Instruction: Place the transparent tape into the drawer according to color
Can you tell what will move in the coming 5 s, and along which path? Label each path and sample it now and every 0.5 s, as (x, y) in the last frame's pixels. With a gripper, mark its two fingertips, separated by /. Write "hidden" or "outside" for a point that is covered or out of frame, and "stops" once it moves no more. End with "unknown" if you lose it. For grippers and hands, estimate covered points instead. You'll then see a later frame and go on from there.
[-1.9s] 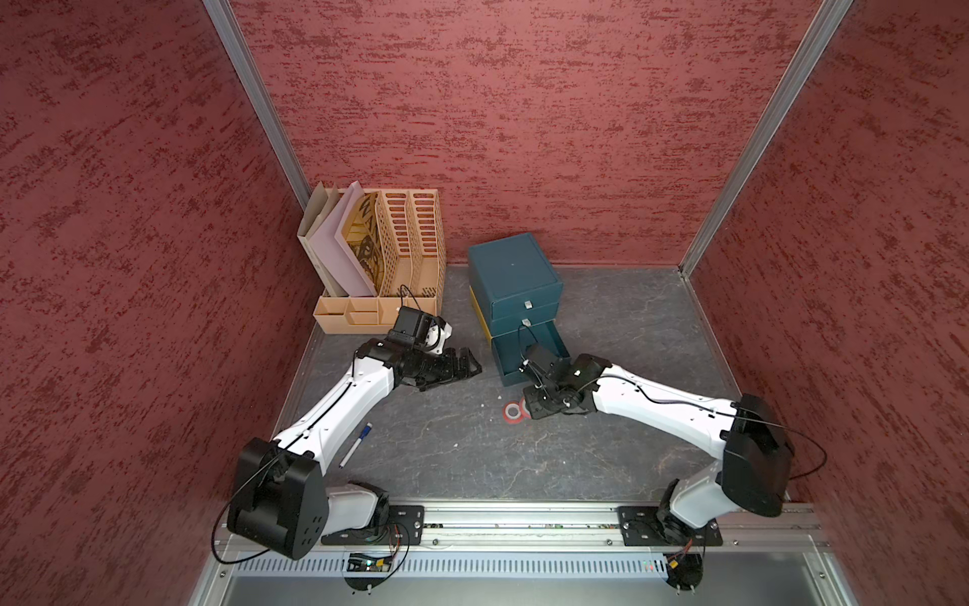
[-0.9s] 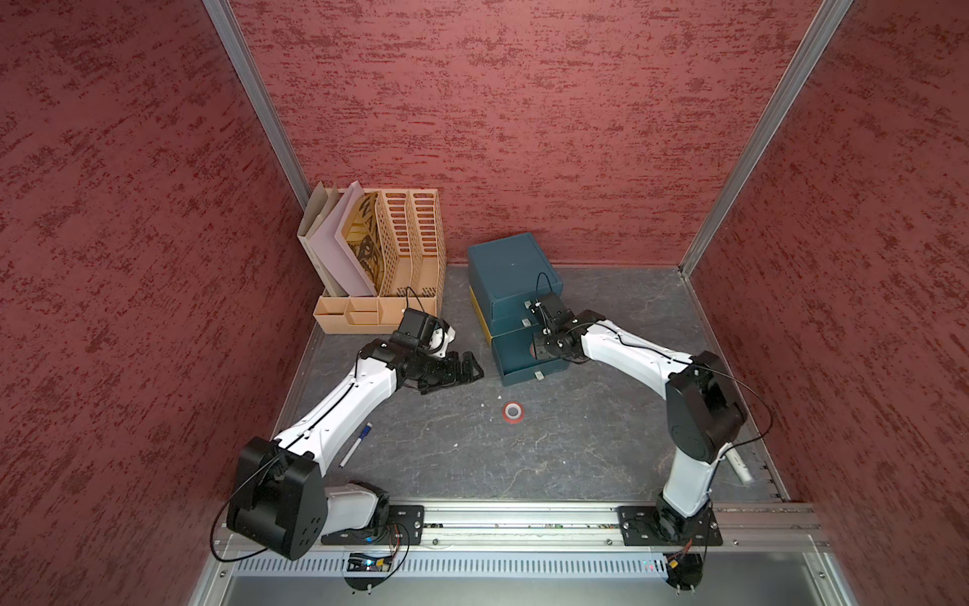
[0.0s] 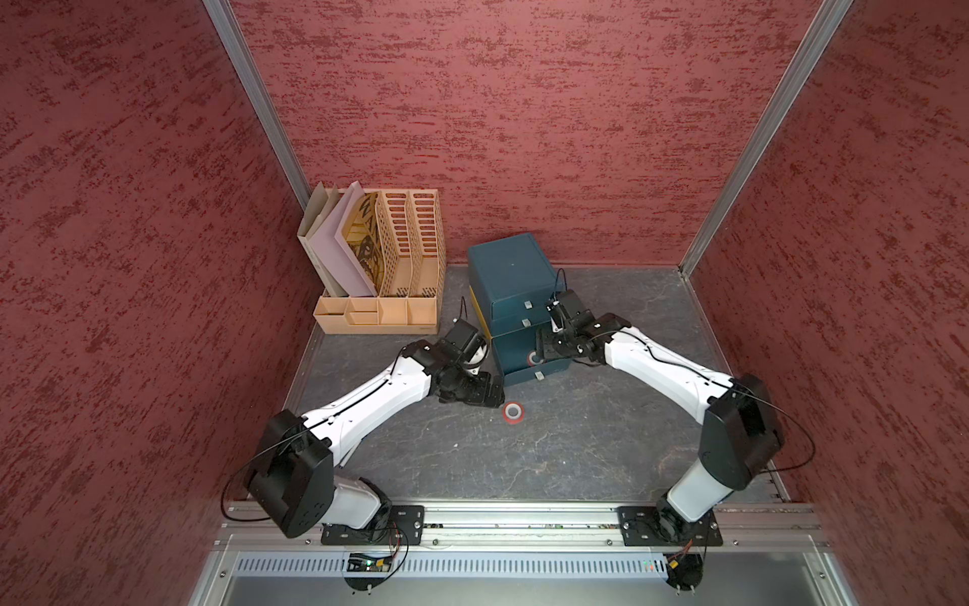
red tape roll: (513, 411) hidden (513, 411) hidden (512, 415) (508, 419) (503, 421) (501, 420) (501, 420) stops
robot's left gripper: (467, 397)/(503, 401) (487, 411)/(522, 423) (483, 407)/(512, 415) (484, 408)/(512, 415) (485, 406)/(511, 412) (478, 411)/(503, 418) (484, 412)/(502, 418) (490, 414)/(497, 417) (491, 417)/(496, 419) stops
robot's right gripper: (537, 346)/(564, 344) (551, 358)/(581, 359) (561, 358)/(591, 360) stops

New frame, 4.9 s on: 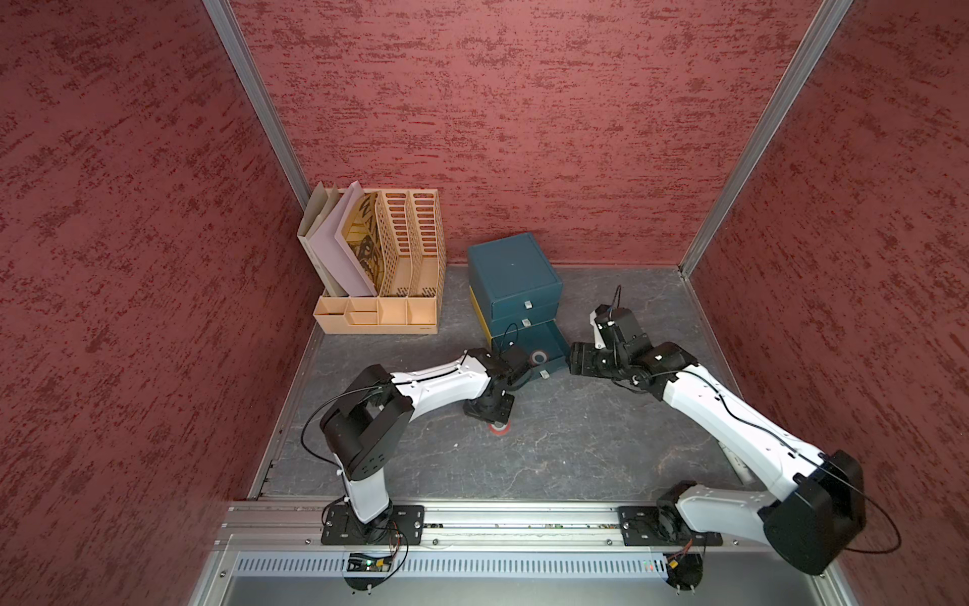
red tape roll: (498, 427) (498, 427) (498, 427) (498, 427) (498, 427) hidden hidden hidden (518, 368) stops
robot's left gripper: (490, 418)/(490, 418) (484, 418)/(512, 430) (485, 418)/(514, 431) (490, 420)/(510, 429) (489, 419)/(509, 428) (490, 407)/(510, 416) (503, 367)/(524, 376) (509, 353)/(528, 361) (506, 342)/(538, 356) (483, 296)/(522, 300) (479, 290)/(509, 290)
robot's right gripper: (567, 358)/(595, 361) (567, 358)/(595, 361) (569, 357)/(597, 360) (569, 357)/(597, 360) (569, 358)/(598, 362) (570, 359)/(598, 362) (571, 359)/(600, 363) (572, 359)/(601, 363) (569, 367)/(597, 371) (558, 370)/(585, 372) (551, 368)/(576, 370)

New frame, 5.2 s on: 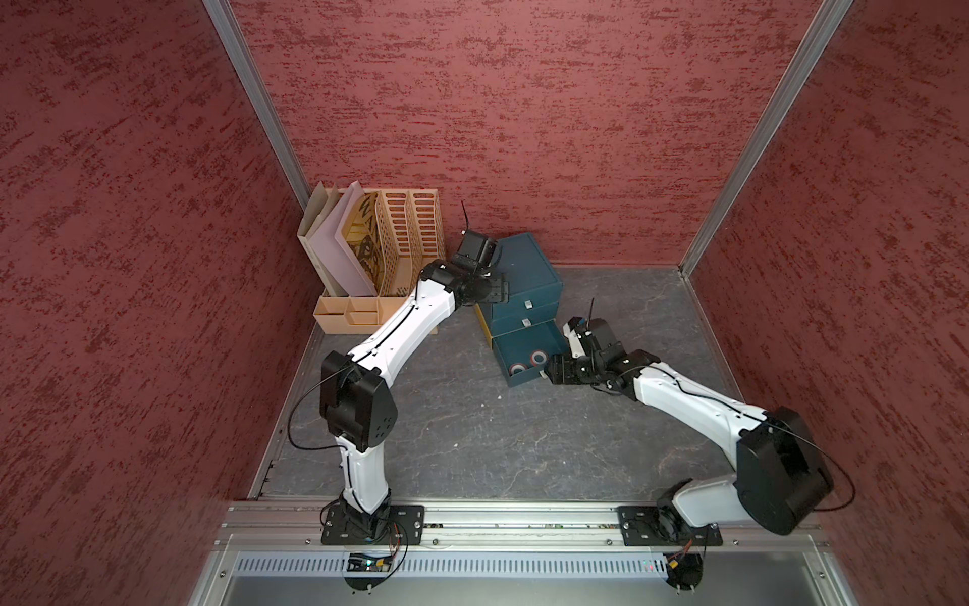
teal drawer: (530, 355) (530, 355) (527, 351) (522, 341) (518, 330) stops
robot's left gripper: (477, 290)/(506, 290) (479, 291)/(503, 291) (479, 291)/(503, 291) (481, 293)/(504, 293) (481, 293)/(505, 293) (481, 292)/(504, 293) (481, 293)/(504, 293) (473, 295)/(506, 296) (444, 322)/(482, 323) (411, 340)/(447, 339) (370, 340)/(406, 334)
robot's right gripper: (544, 370)/(568, 370) (537, 381)/(547, 379) (533, 370)/(543, 368) (523, 351)/(533, 349) (517, 343)/(527, 341) (523, 350)/(533, 348) (520, 342)/(531, 340) (525, 348)/(543, 346) (551, 356)/(585, 352) (610, 331)/(648, 336) (621, 332)/(659, 335)

